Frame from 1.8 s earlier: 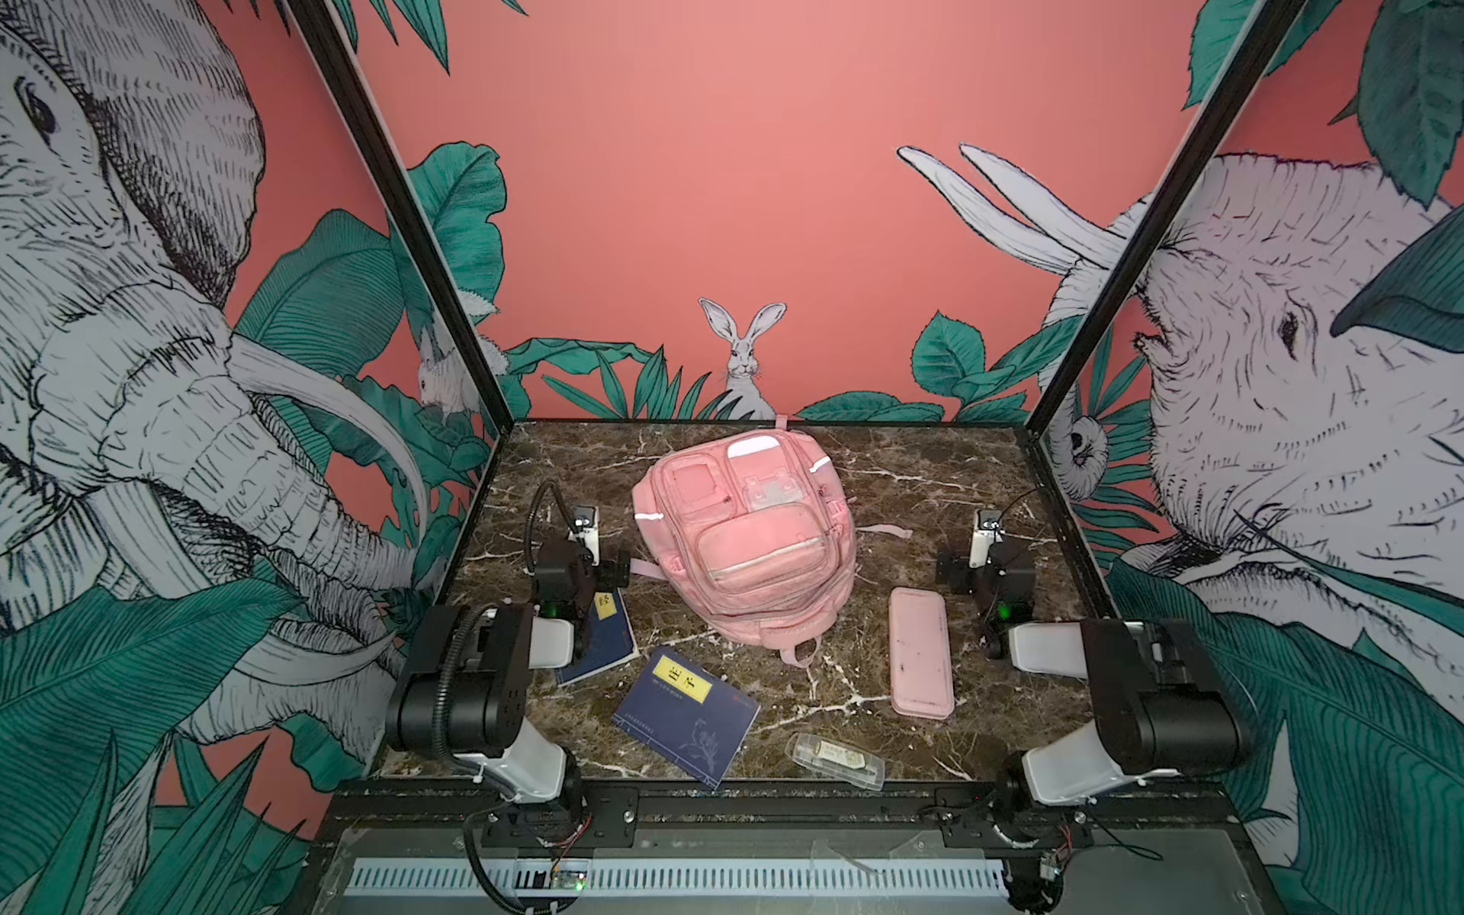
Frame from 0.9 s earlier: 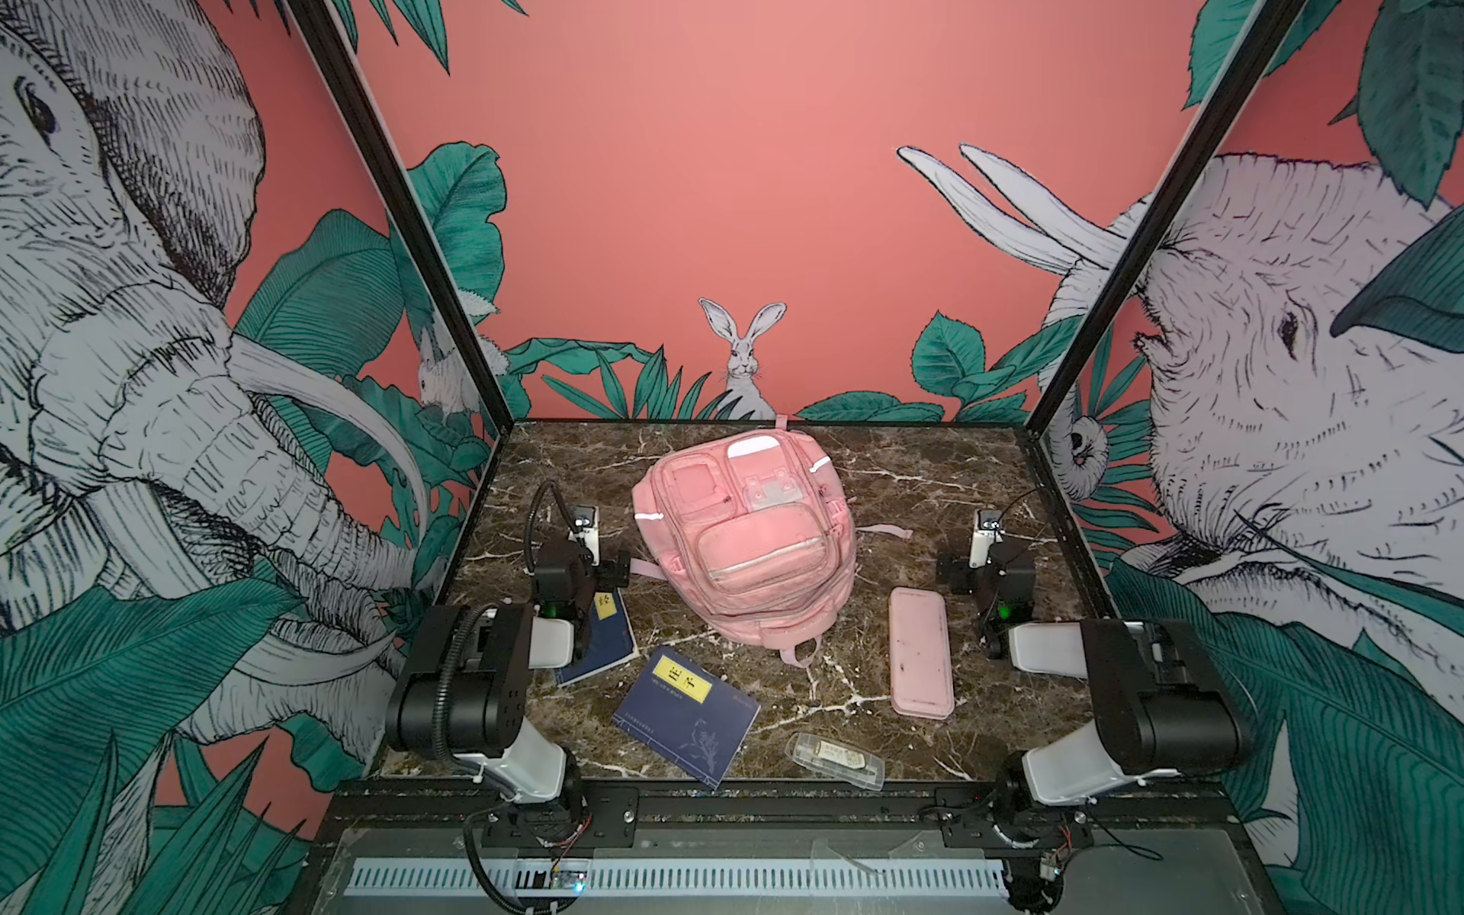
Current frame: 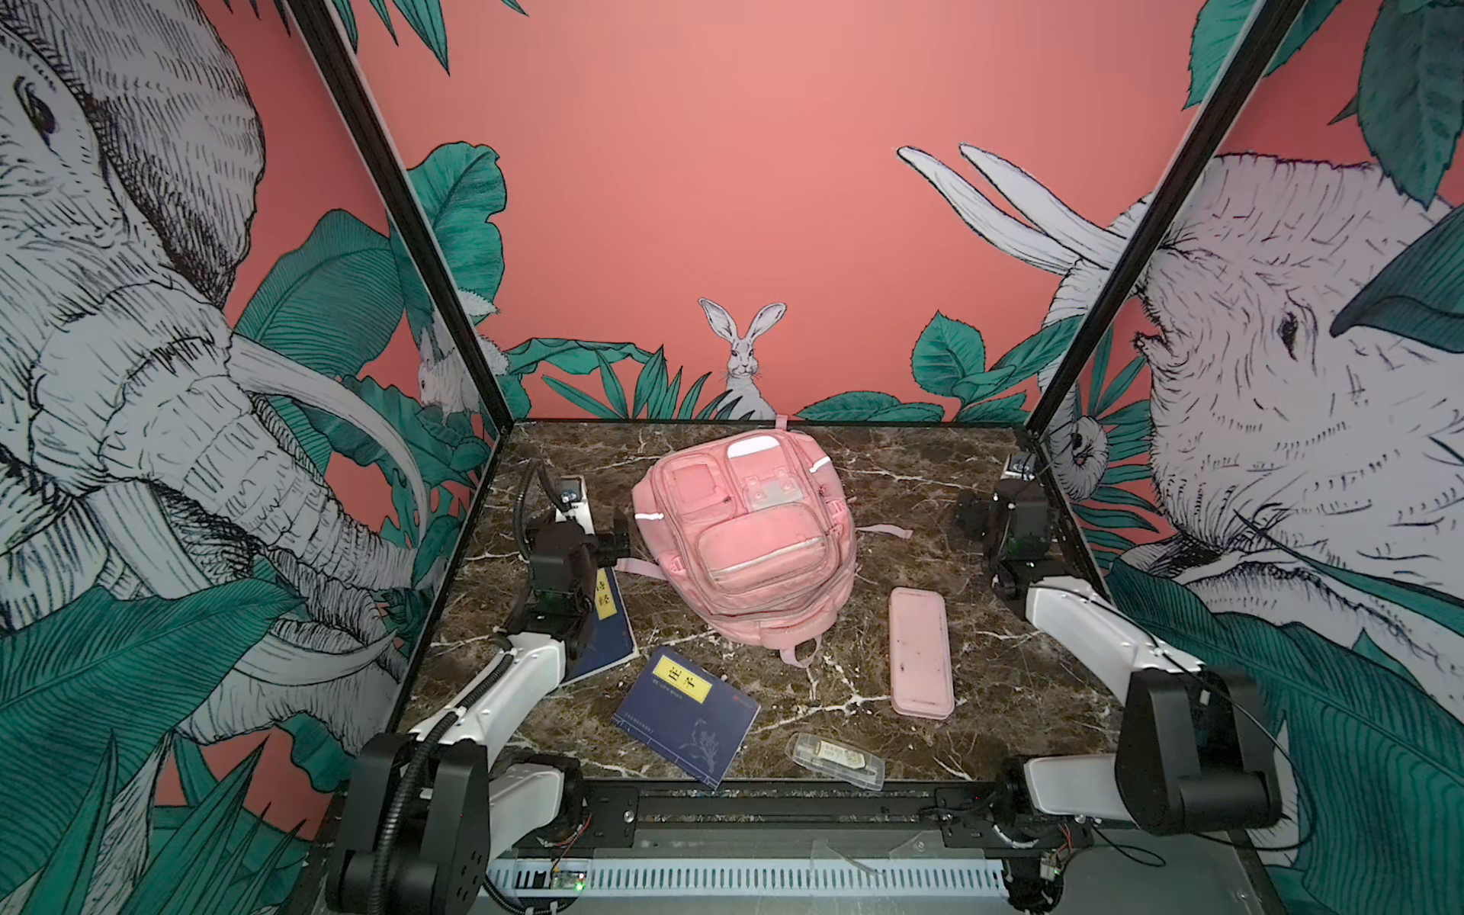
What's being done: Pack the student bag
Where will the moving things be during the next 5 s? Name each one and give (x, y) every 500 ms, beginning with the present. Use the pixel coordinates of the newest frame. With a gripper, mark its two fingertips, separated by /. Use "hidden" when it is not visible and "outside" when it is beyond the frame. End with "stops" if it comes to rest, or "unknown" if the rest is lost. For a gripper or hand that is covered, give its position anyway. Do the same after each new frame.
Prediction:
pink backpack: (748, 535) (748, 535) (748, 535) (748, 535) (751, 534) (762, 529) (778, 522) stops
left gripper: (629, 531)/(629, 556) (670, 545)/(670, 575) (703, 571)/(701, 603) (718, 593)/(715, 624) (725, 590)/(723, 618) (730, 566)/(728, 594) (725, 531)/(725, 560) (721, 522)/(721, 551) (716, 535)/(716, 565) (720, 559)/(718, 589) (715, 557)/(713, 587)
right gripper: (956, 503)/(954, 526) (906, 513)/(905, 536) (855, 521)/(854, 544) (839, 525)/(837, 548) (848, 534)/(847, 557) (846, 551)/(846, 574) (810, 574)/(810, 597) (796, 565)/(798, 597) (844, 558)/(851, 590) (855, 553)/(862, 579) (856, 548)/(862, 573)

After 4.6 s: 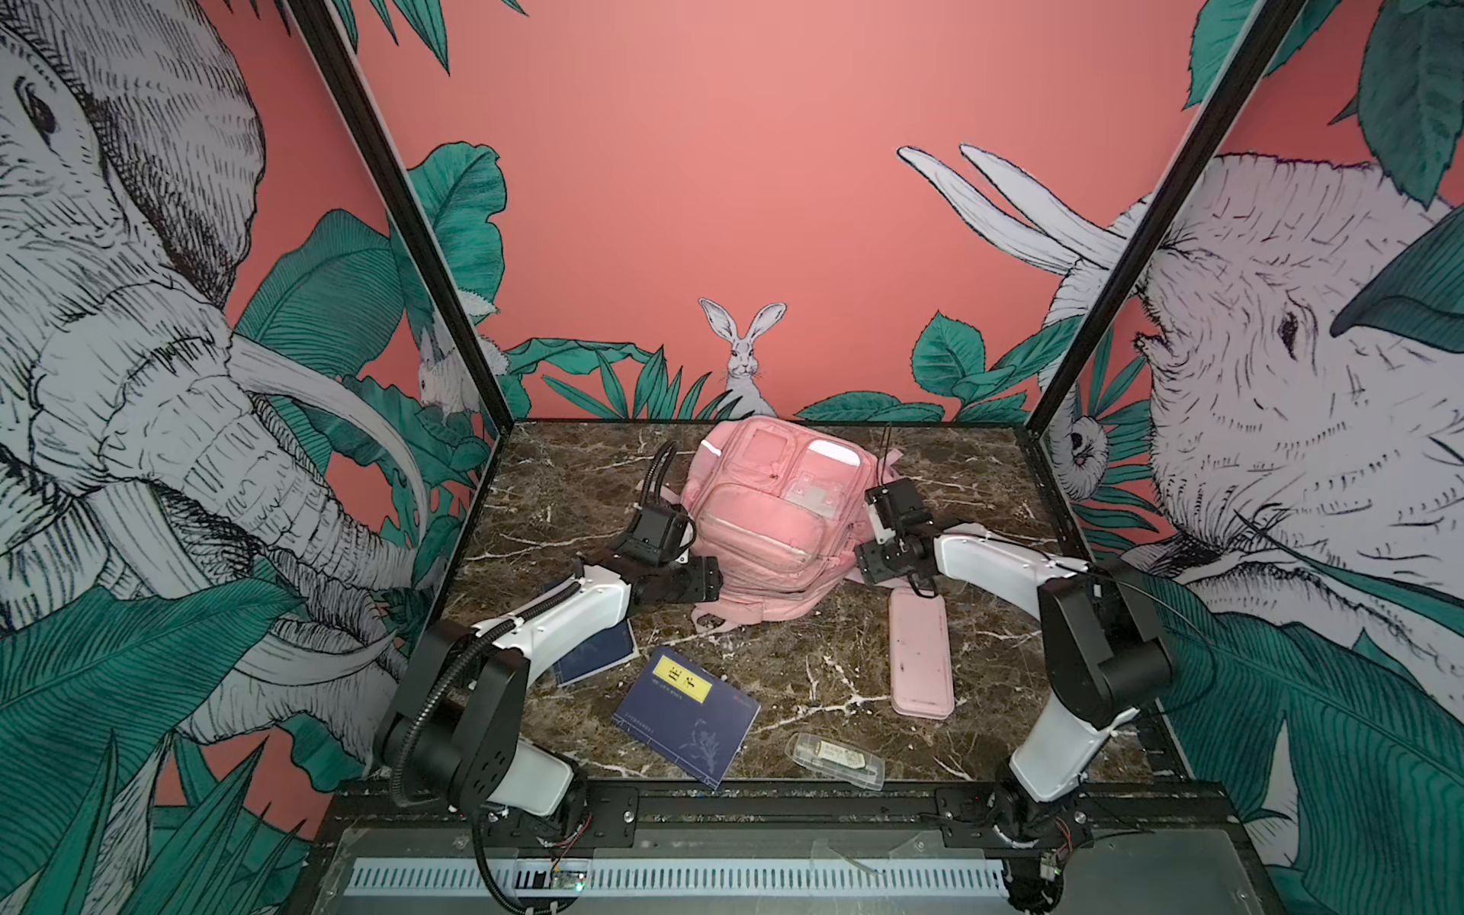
left gripper: (721, 565)/(718, 595) (713, 554)/(711, 584) (705, 543)/(705, 573) (724, 537)/(721, 567) (734, 536)/(730, 565) (734, 540)/(730, 570) (734, 542)/(730, 572) (751, 539)/(746, 570) (770, 546)/(765, 577) (776, 554)/(773, 585) (782, 556)/(777, 569)

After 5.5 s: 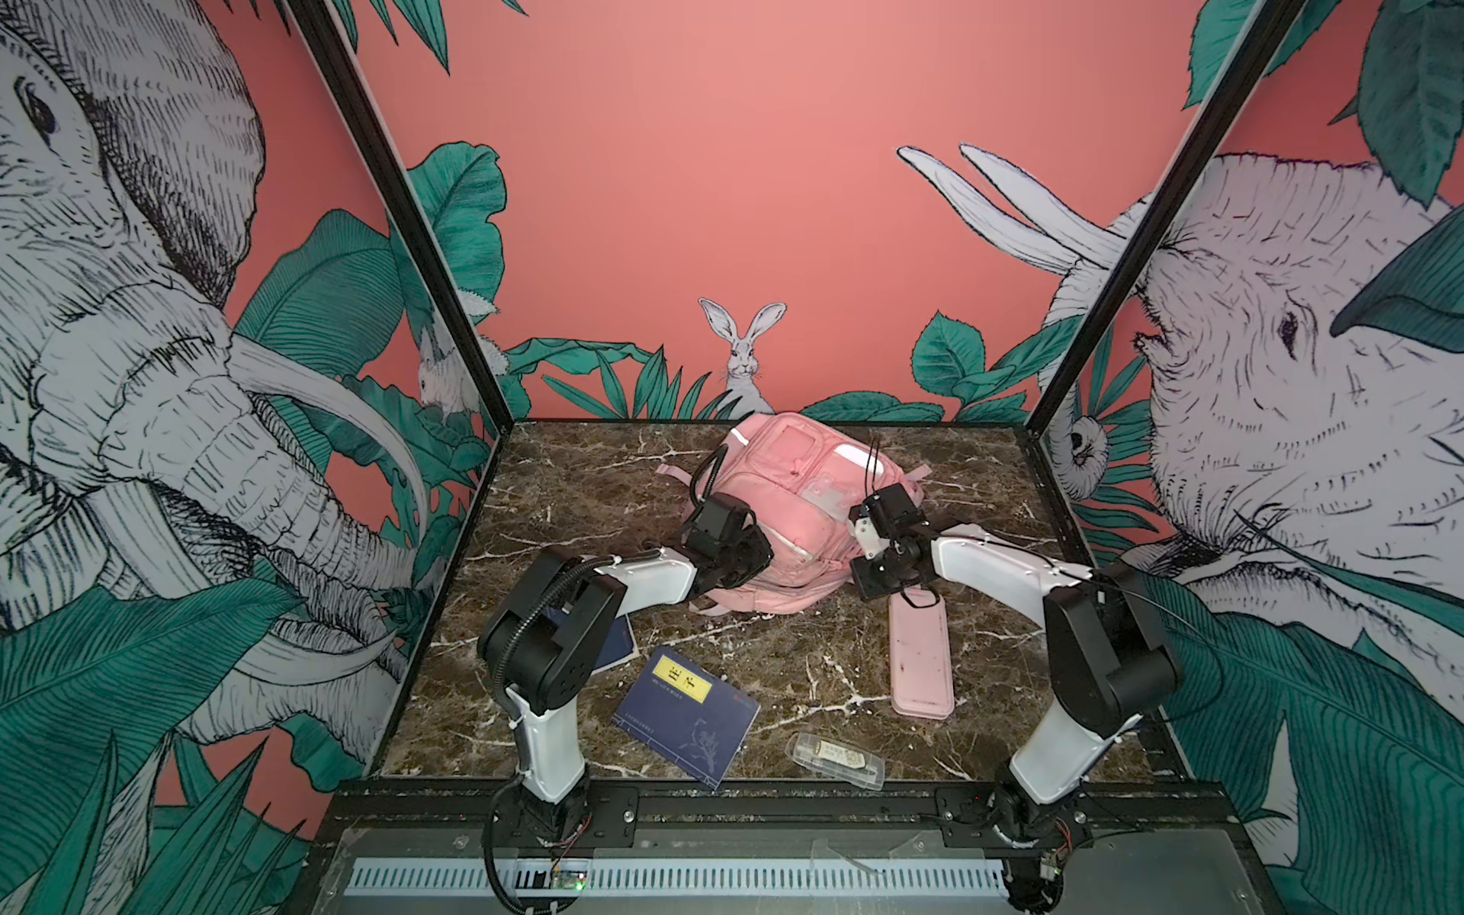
left gripper: (771, 551)/(766, 563) (771, 544)/(766, 556) (766, 542)/(762, 554) (751, 519)/(747, 533) (726, 505)/(725, 526) (707, 495)/(707, 520) (692, 518)/(690, 534) (674, 553)/(672, 567) (694, 562)/(691, 575) (715, 563)/(713, 576) (718, 565)/(715, 579)
right gripper: (853, 570)/(860, 595) (817, 581)/(823, 608) (771, 586)/(775, 611) (773, 589)/(778, 615) (782, 596)/(788, 623) (789, 602)/(796, 629) (787, 600)/(794, 627) (789, 587)/(797, 614) (802, 574)/(811, 603) (799, 576)/(809, 605) (778, 582)/(789, 611)

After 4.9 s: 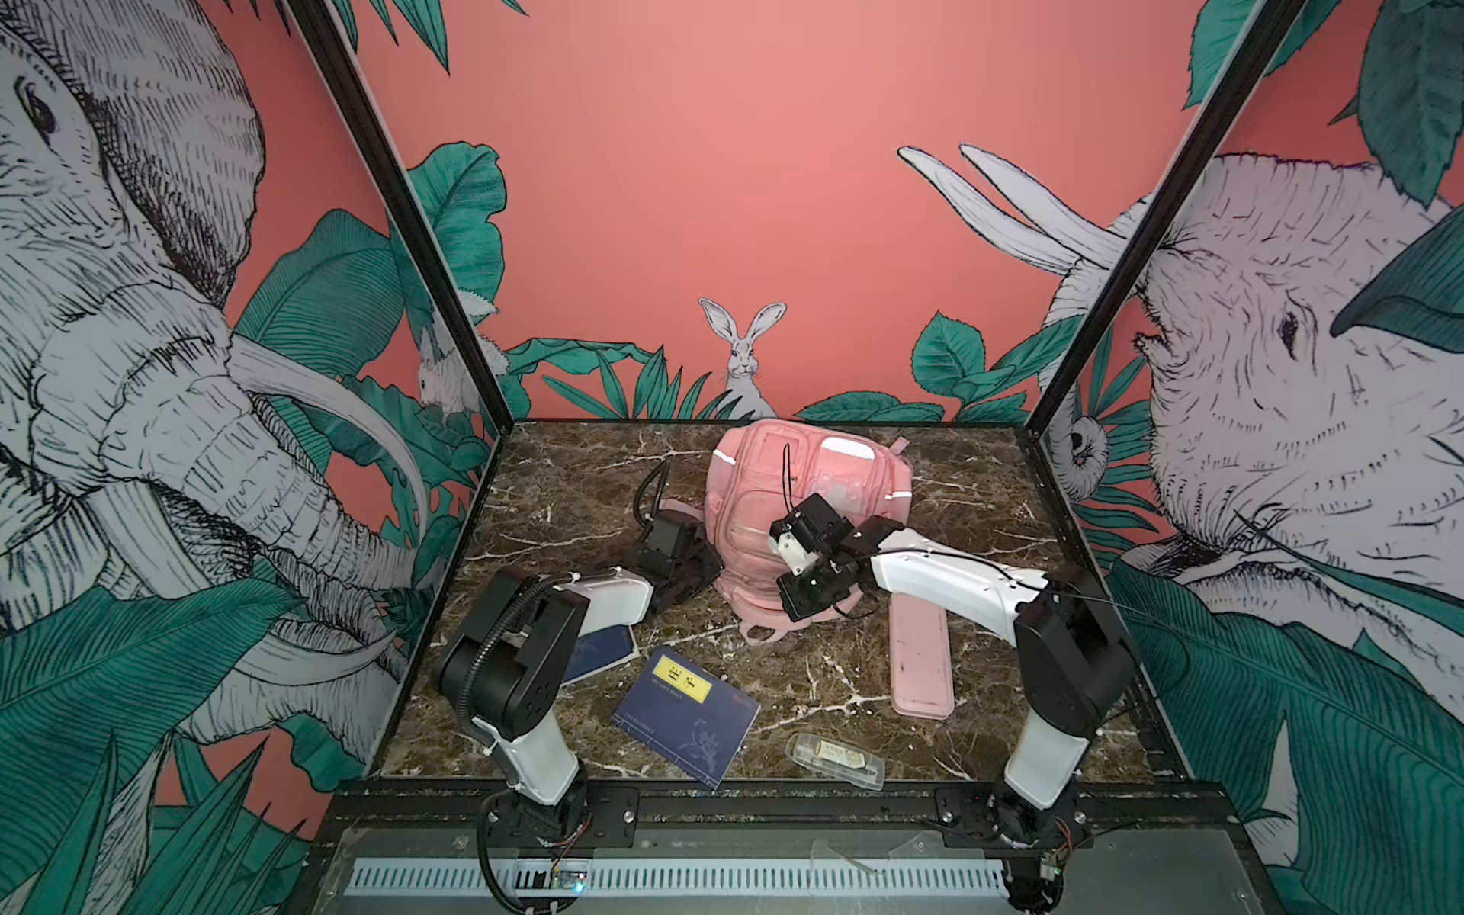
pink backpack: (801, 519) (765, 516) (748, 508) (753, 498) (757, 494) (757, 494) (769, 499) stops
left gripper: (721, 563)/(718, 576) (706, 574)/(704, 588) (727, 579)/(725, 592) (757, 572)/(754, 586) (770, 563)/(767, 577) (773, 551)/(771, 567) (723, 492)/(732, 522) (716, 490)/(724, 522) (700, 498)/(705, 526) (689, 510)/(693, 528) (687, 518)/(688, 532)
right gripper: (780, 586)/(791, 615) (772, 566)/(782, 596) (781, 555)/(790, 582) (784, 565)/(793, 591) (779, 576)/(786, 602) (780, 581)/(787, 606) (796, 583)/(803, 611) (807, 590)/(814, 617) (812, 592)/(819, 620) (811, 591)/(818, 619) (788, 593)/(796, 621)

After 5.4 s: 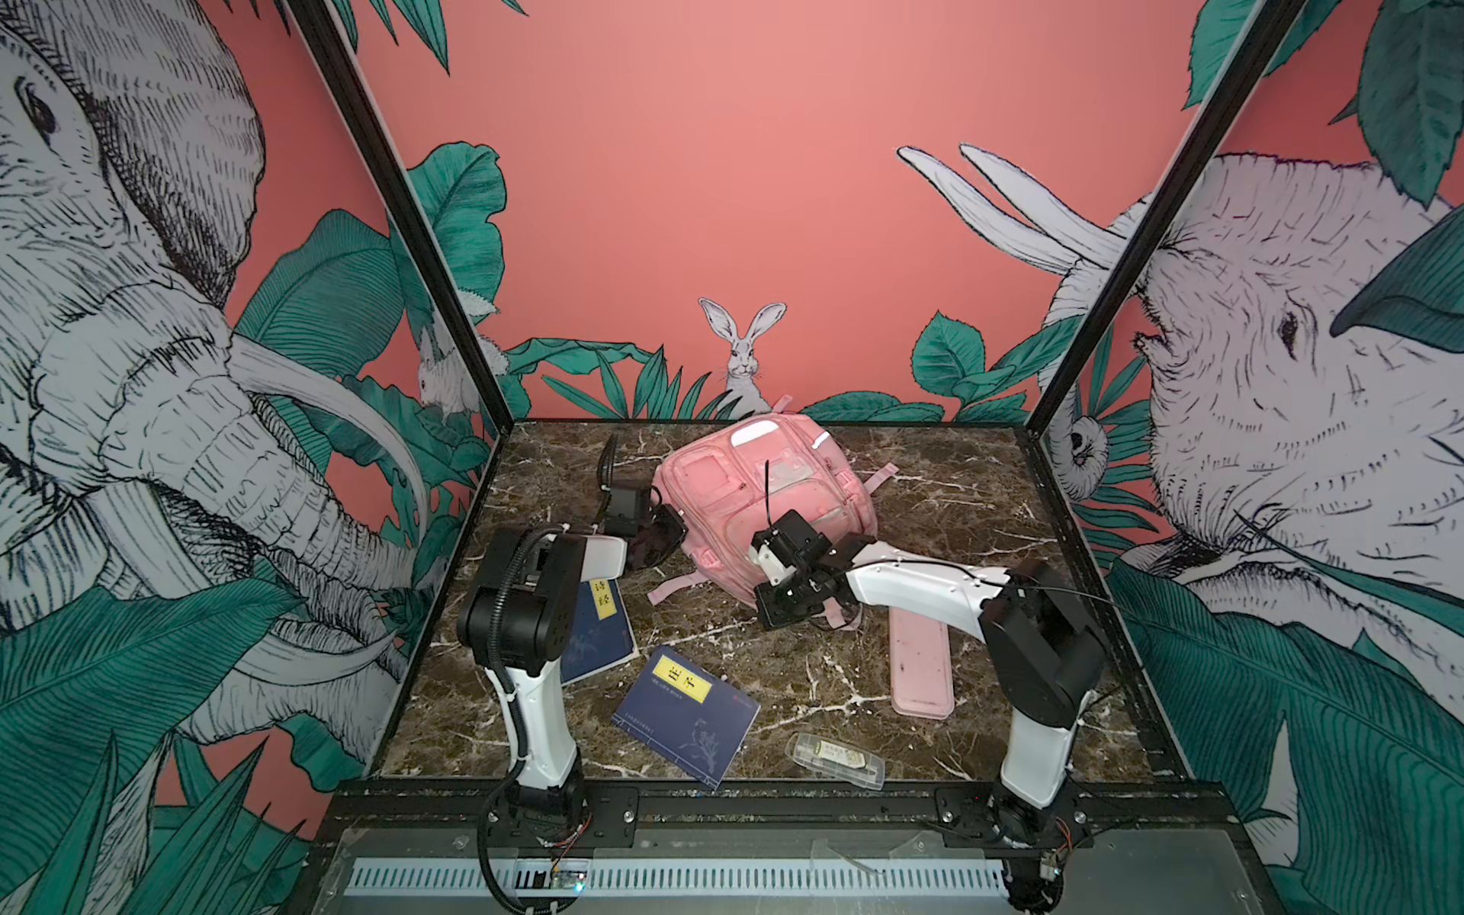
left gripper: (684, 524)/(684, 538) (679, 532)/(679, 546) (674, 550)/(674, 564) (696, 563)/(696, 576) (698, 563)/(698, 576) (698, 563)/(698, 576) (698, 563)/(698, 576) (696, 556)/(696, 570) (694, 549)/(694, 563) (692, 539)/(695, 554) (691, 528)/(697, 545)
right gripper: (757, 597)/(766, 627) (730, 600)/(739, 630) (769, 581)/(774, 606) (775, 586)/(782, 611) (741, 589)/(750, 617) (721, 582)/(728, 607) (712, 581)/(719, 606) (709, 581)/(716, 606) (706, 581)/(714, 606) (721, 583)/(730, 612) (745, 587)/(754, 621)

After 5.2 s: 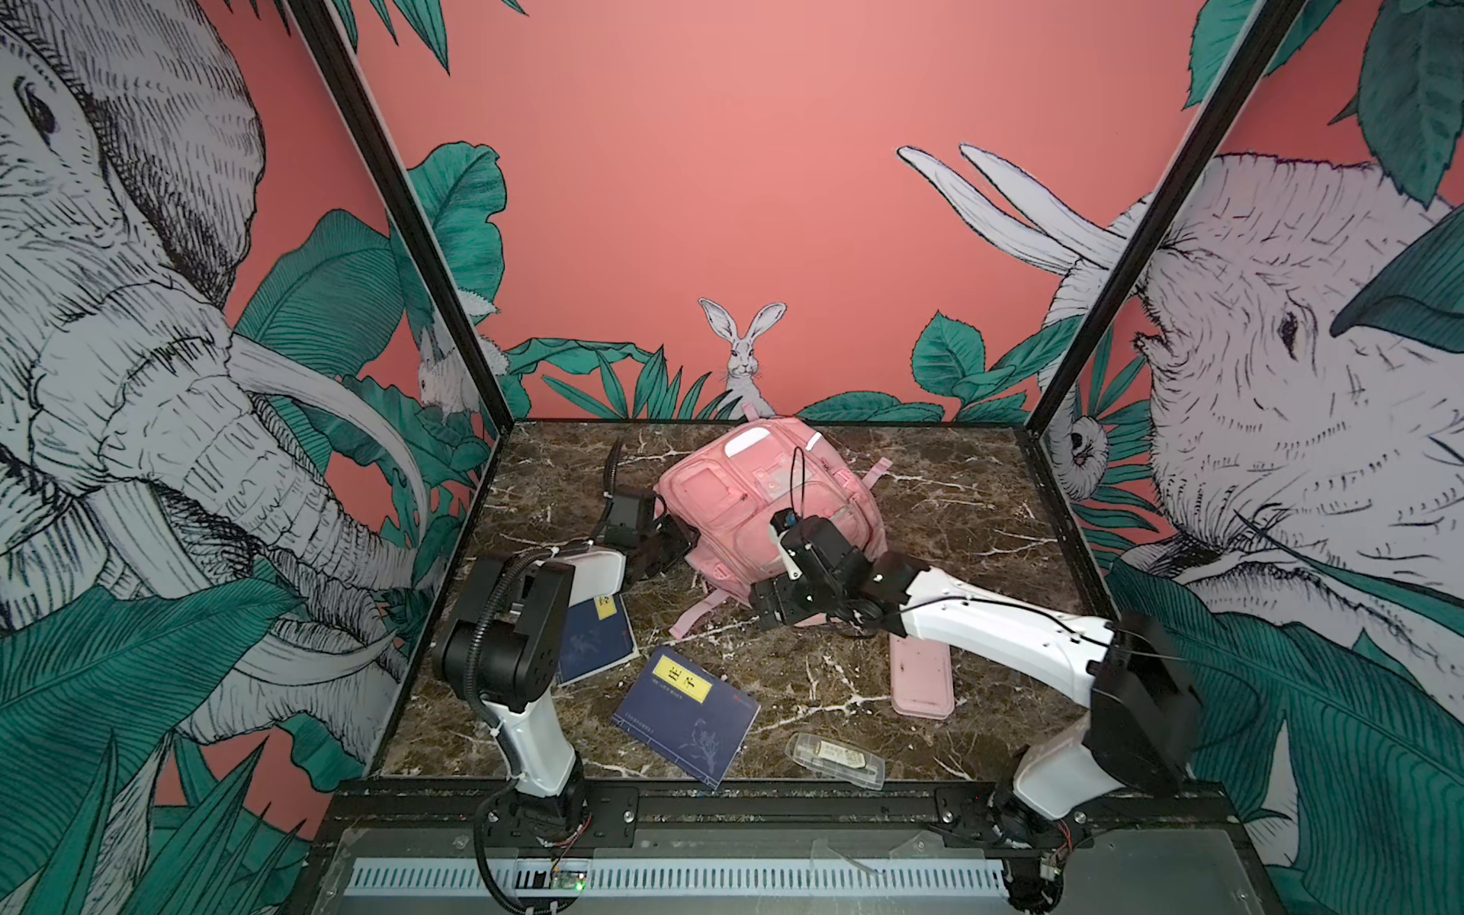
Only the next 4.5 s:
blue notebook with yellow label: (686, 714) (686, 714) (686, 714) (686, 714) (686, 714) (686, 714) (697, 708) (712, 699) (728, 690) (734, 686)
left gripper: (691, 524)/(698, 542) (691, 506)/(705, 533) (673, 540)/(684, 574) (661, 596)/(670, 633) (661, 648)/(666, 685) (667, 690)/(669, 725) (686, 698)/(687, 725) (700, 676)/(701, 703) (711, 649)/(713, 678) (715, 649)/(717, 679)
right gripper: (753, 588)/(762, 624) (782, 567)/(789, 606) (814, 572)/(819, 611) (803, 587)/(812, 625) (792, 603)/(803, 640) (771, 623)/(786, 659) (750, 629)/(766, 665) (752, 637)/(767, 672) (761, 648)/(773, 681) (765, 653)/(777, 685)

